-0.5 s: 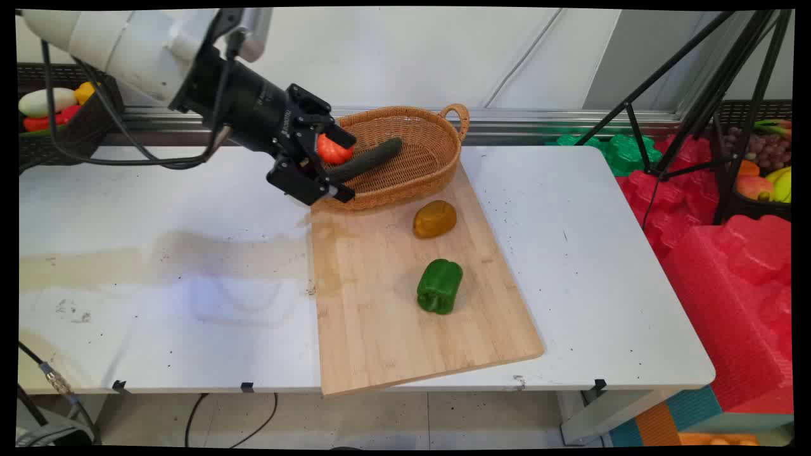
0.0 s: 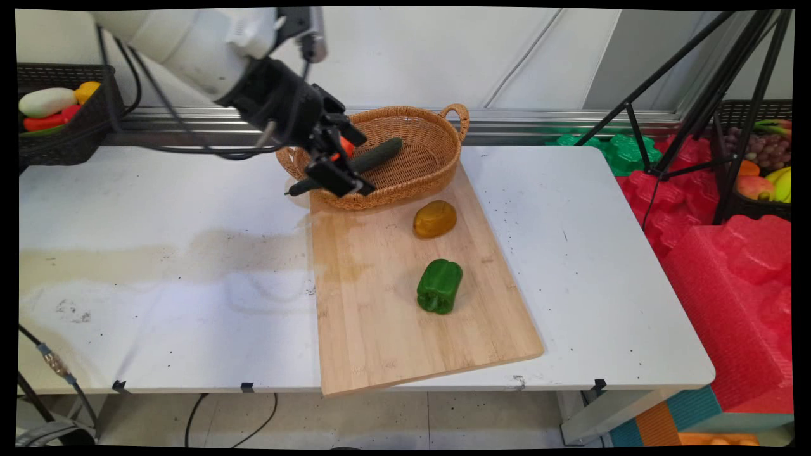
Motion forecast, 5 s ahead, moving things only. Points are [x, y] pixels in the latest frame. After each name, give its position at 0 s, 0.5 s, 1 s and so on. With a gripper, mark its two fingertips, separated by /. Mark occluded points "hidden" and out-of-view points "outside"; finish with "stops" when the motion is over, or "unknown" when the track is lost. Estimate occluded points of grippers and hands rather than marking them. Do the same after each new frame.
brown potato: [435, 219] [435, 219] [435, 219] [435, 219] [435, 219] [435, 220] [437, 206] [444, 177] [449, 110] [438, 85] [430, 99]
robot gripper: [371, 191]/[364, 139] [397, 201]/[383, 154] [422, 210]/[403, 169] [441, 221]/[417, 184] [451, 230]/[426, 199] [447, 226]/[430, 206] [446, 213]/[430, 193] [449, 187]/[435, 167] [456, 120]/[441, 100] [448, 91]/[431, 73] [439, 104]/[423, 87]

